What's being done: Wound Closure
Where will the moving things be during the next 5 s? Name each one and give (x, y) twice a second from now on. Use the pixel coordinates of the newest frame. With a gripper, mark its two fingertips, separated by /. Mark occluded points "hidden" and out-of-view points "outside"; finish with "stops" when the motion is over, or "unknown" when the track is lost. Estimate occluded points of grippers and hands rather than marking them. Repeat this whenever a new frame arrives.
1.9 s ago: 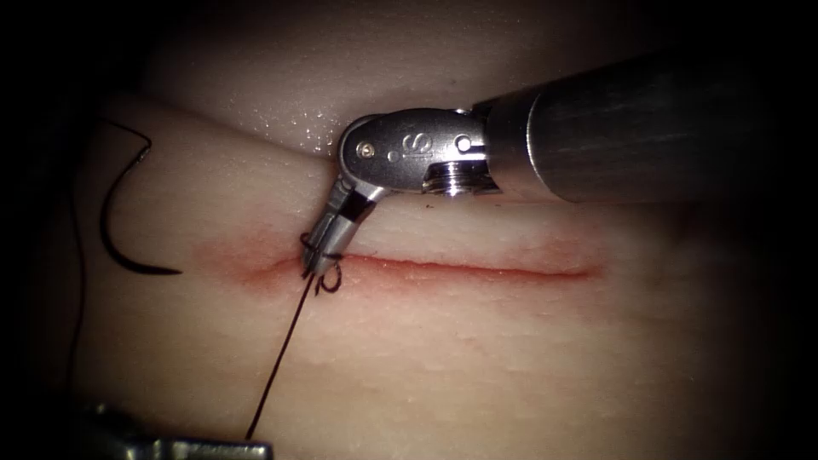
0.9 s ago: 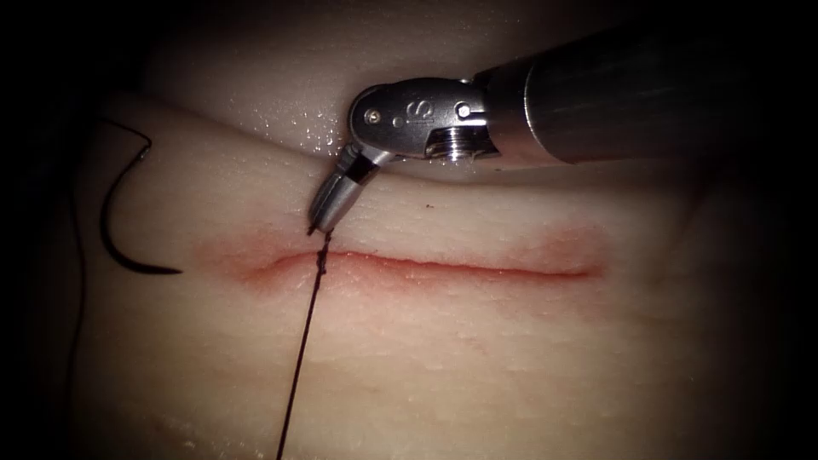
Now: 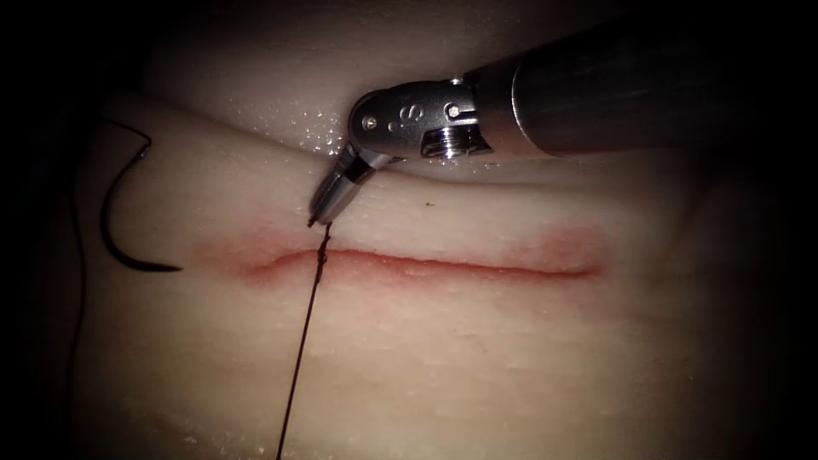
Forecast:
black suture thread: (291, 390) (298, 390) (296, 391) (271, 366) (252, 299) (248, 256) (254, 230) (253, 246) (247, 269) (260, 295) (285, 317)
frayed black thread tip: (325, 212) (335, 211) (353, 208) (353, 208) (353, 208) (353, 208) (353, 208) (353, 208) (353, 208) hidden (353, 208)
left gripper: outside outside outside (276, 337)/(275, 364) (323, 194)/(323, 218) (355, 110)/(355, 130) (366, 72)/(366, 89) (347, 100)/(347, 115) (322, 159)/(322, 173) (322, 237)/(322, 252) (340, 281)/(340, 296)
right gripper: (309, 224)/(318, 225) (312, 180)/(332, 206) (328, 117)/(355, 184) (326, 143)/(335, 203) (290, 202)/(293, 228) (251, 239)/(251, 251) (206, 256)/(206, 268) (228, 228)/(227, 239) (270, 192)/(267, 204) (302, 159)/(294, 176) (319, 147)/(298, 171)

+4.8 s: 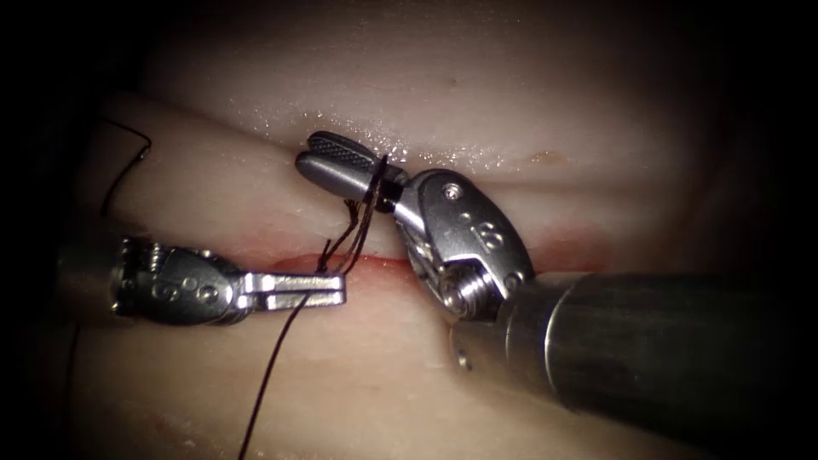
black suture thread: (289, 319) (279, 314) (271, 310) (271, 313) (268, 310) (252, 293) (253, 275) (279, 254) (313, 222) (378, 165) (412, 160)
left gripper: (344, 282)/(344, 298) (335, 278)/(335, 294) (329, 276)/(329, 292) (328, 280)/(328, 297) (324, 277)/(324, 294) (308, 257)/(308, 273) (300, 217)/(300, 231) (304, 145)/(304, 157) (309, 70)/(309, 79) (320, 0)/(320, 3) outside
right gripper: (311, 138)/(297, 161) (333, 159)/(300, 187) (354, 179)/(305, 209) (366, 192)/(312, 216) (353, 194)/(306, 210) (329, 199)/(308, 210) (311, 206)/(306, 213) (304, 215)/(299, 223) (296, 228)/(291, 236) (289, 259)/(284, 267) (290, 286)/(285, 293)

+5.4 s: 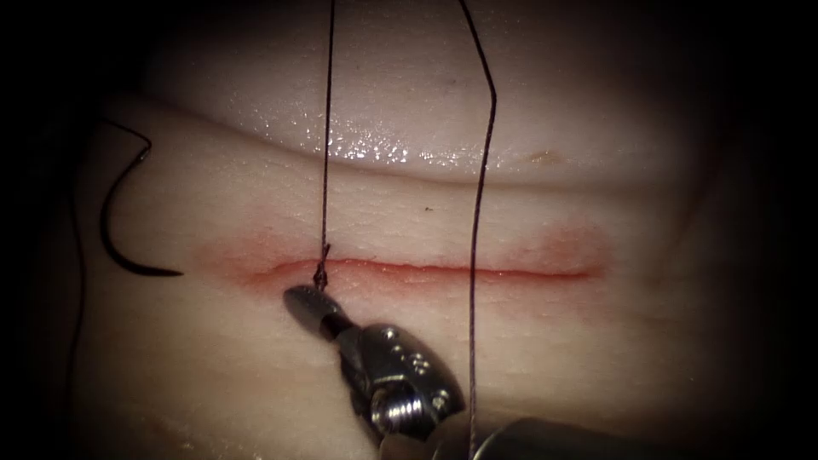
black suture thread: (422, 160) (422, 160) (422, 160) (432, 164) (416, 170) (378, 174) (344, 179) (326, 179) (321, 179) (316, 179) (305, 183)
right gripper: (289, 289)/(284, 296) (287, 300)/(282, 307) (288, 303)/(283, 311) (319, 300)/(277, 330) (362, 271)/(304, 316) (376, 229)/(322, 280) (330, 207)/(284, 263) (302, 205)/(260, 260) (280, 199)/(240, 255) (258, 193)/(219, 250) (253, 193)/(237, 219)

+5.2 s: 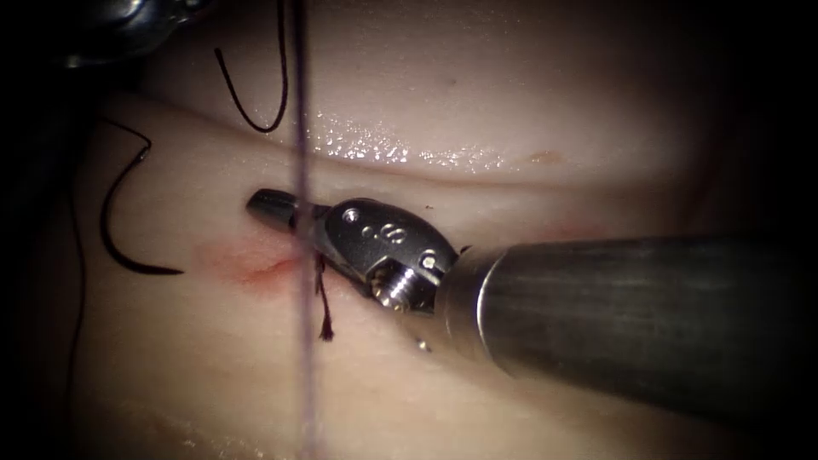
black suture thread: (300, 185) (180, 185) (282, 273) (505, 345) (578, 348) (618, 349) (483, 316) (483, 316) (475, 320) (465, 325) (456, 331)
left gripper: outside (134, 114)/(139, 135) (301, 211)/(305, 239) (612, 320)/(615, 350) (744, 360)/(736, 405) (598, 318)/(564, 458) (303, 272)/(294, 439) (316, 270)/(317, 334) (324, 280)/(327, 319) (331, 293)/(333, 326) (334, 302)/(335, 329)
right gripper: (253, 194)/(248, 204) (417, 176)/(389, 227) (541, 169)/(516, 214) (639, 155)/(635, 168) (688, 123)/(682, 145) (593, 82)/(578, 141) (495, 103)/(490, 142) (457, 22)/(454, 40) (428, 86)/(426, 99) (401, 185)/(400, 198) (374, 262)/(373, 280)

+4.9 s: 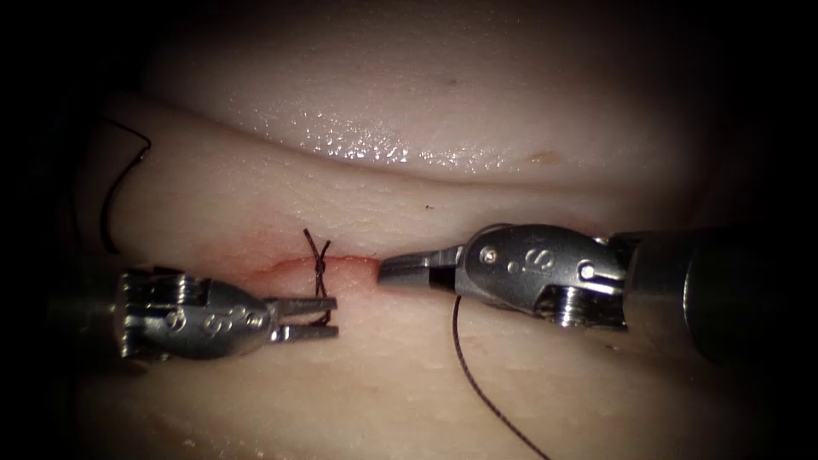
black suture thread: (458, 330) (449, 337) (440, 344) (431, 351) (422, 354) (414, 356) (416, 355) (433, 350) (450, 344) (454, 339) (454, 336)
frayed black thread tip: (327, 325) (317, 311) (306, 298) (295, 285) hidden hidden hidden hidden (212, 336) (201, 335) (187, 334)
left gripper: (336, 304)/(337, 332) (324, 296)/(325, 319) (312, 287)/(313, 305) (300, 279)/(300, 291) (301, 276)/(301, 289) (301, 273)/(301, 286) (288, 280)/(289, 294) (255, 304)/(256, 317) (221, 327)/(223, 340) (196, 325)/(200, 375) (173, 316)/(180, 412)
right gripper: (380, 264)/(378, 277) (351, 253)/(351, 289) (323, 241)/(324, 300) (295, 230)/(297, 312) (274, 247)/(275, 305) (252, 263)/(254, 299) (255, 265)/(257, 298) (296, 243)/(295, 305) (337, 222)/(332, 312) (387, 217)/(381, 314) (439, 216)/(432, 314)

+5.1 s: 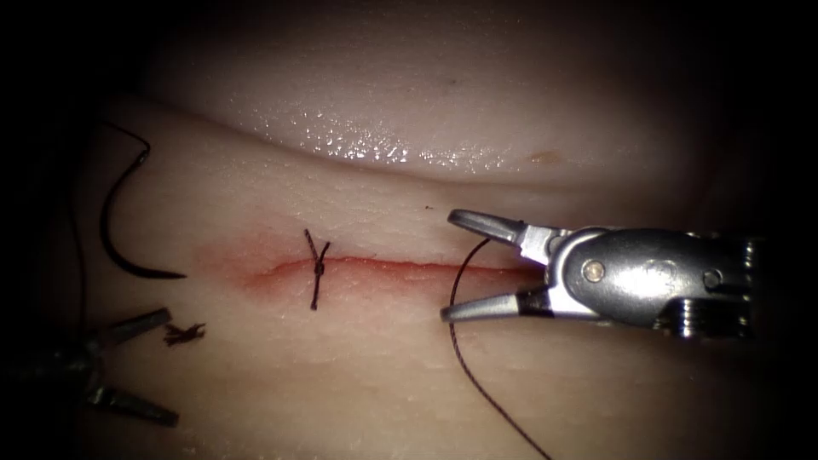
curved suture needle: (112, 225) (112, 225) (112, 225) (110, 224) (162, 178) (253, 152) (360, 148) (382, 190) (387, 189) (400, 199) (408, 204)
black suture thread: (454, 335) (454, 328) (454, 328) (454, 328) (454, 328) (370, 277) (230, 192) (256, 197) (258, 197) (270, 198) (277, 199)
left gripper: (169, 314)/(176, 419) (141, 216)/(148, 330) (174, 218)/(166, 313) (169, 250)/(164, 281) (228, 212)/(226, 230) (318, 196)/(315, 218) (417, 207)/(413, 235) (429, 270)/(424, 299) (437, 272)/(431, 302) (431, 240)/(416, 327) (427, 221)/(406, 342)
right gripper: (450, 216)/(442, 314) (513, 204)/(496, 304) (533, 198)/(516, 304) (528, 203)/(511, 309) (551, 186)/(532, 290) (551, 156)/(541, 246) (530, 121)/(537, 190) (410, 107)/(419, 164) (353, 118)/(369, 174) (357, 130)/(367, 165) (359, 138)/(366, 160)

